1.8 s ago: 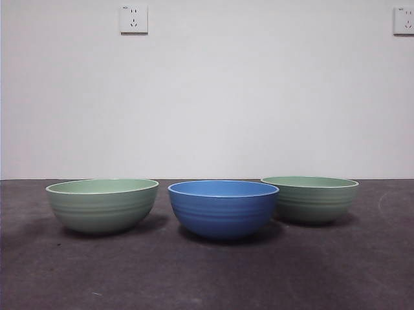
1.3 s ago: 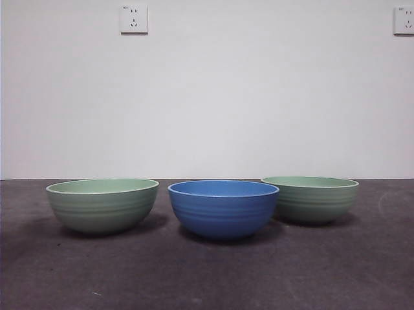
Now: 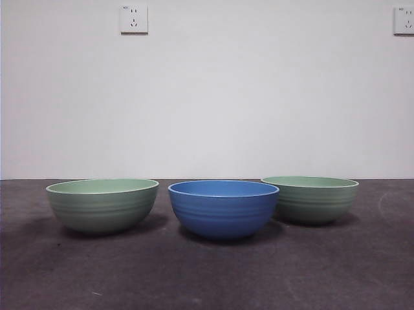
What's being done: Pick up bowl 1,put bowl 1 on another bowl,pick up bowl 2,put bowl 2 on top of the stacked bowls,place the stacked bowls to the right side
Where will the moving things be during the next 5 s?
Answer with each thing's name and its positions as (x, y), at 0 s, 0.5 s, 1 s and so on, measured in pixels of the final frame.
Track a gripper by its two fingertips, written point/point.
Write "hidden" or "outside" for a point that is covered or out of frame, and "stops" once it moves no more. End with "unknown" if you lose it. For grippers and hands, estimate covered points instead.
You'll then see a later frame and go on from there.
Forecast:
green bowl: (310, 200) (310, 200) (310, 200) (310, 200) (308, 186) (282, 136) (228, 150) (223, 192) stops
green bowl: (102, 206) (102, 206) (102, 206) (102, 206) (102, 206) (102, 206) (102, 206) (102, 206) (102, 206) (102, 206) (100, 196)
left gripper: outside outside outside outside outside outside outside outside (29, 106)/(54, 97) (37, 196)/(85, 182) (47, 195)/(71, 191)
right gripper: outside (364, 45)/(413, 63) (337, 122)/(400, 151) (327, 176)/(381, 199) (345, 177)/(354, 182) (318, 134)/(327, 138) (265, 143)/(274, 147) (252, 165)/(268, 169) (243, 149)/(265, 155) outside outside

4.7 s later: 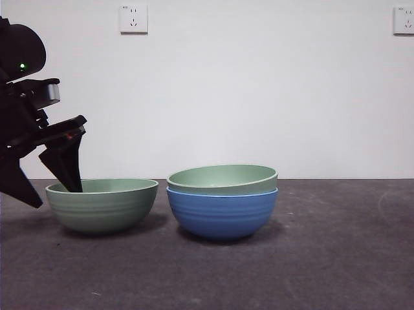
green bowl: (223, 194) (223, 194) (223, 194) (223, 194) (223, 194) (223, 194) (223, 194) (227, 187) (237, 155) (314, 154) (331, 182)
green bowl: (102, 206) (100, 190) (170, 152) (212, 161) (221, 181) (221, 181) (221, 181) (227, 174) (237, 141) (314, 141) (331, 169)
blue bowl: (223, 210) (223, 210) (223, 210) (223, 210) (223, 210) (223, 210) (223, 210) (226, 203) (235, 169) (313, 167) (331, 194)
left gripper: (40, 207)/(80, 196) (53, 187)/(66, 187) (125, 146)/(137, 147) (167, 151)/(178, 153) (174, 153)/(196, 150) (143, 69)/(174, 55) outside outside outside outside outside
right gripper: outside outside outside outside outside (265, 99)/(316, 118) (252, 149)/(300, 174) (257, 178)/(278, 202) (266, 148)/(285, 163) (342, 146)/(360, 160) (359, 173)/(377, 188)

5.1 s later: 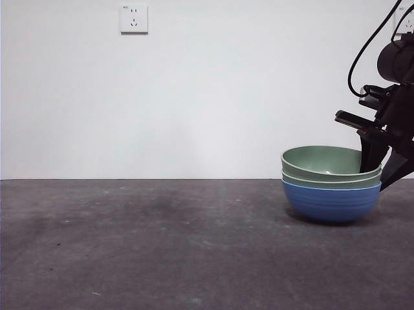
right gripper: (360, 177)/(378, 192) (356, 162)/(386, 184) (370, 82)/(400, 95) (389, 24)/(411, 38) (396, 30)/(404, 33) stops

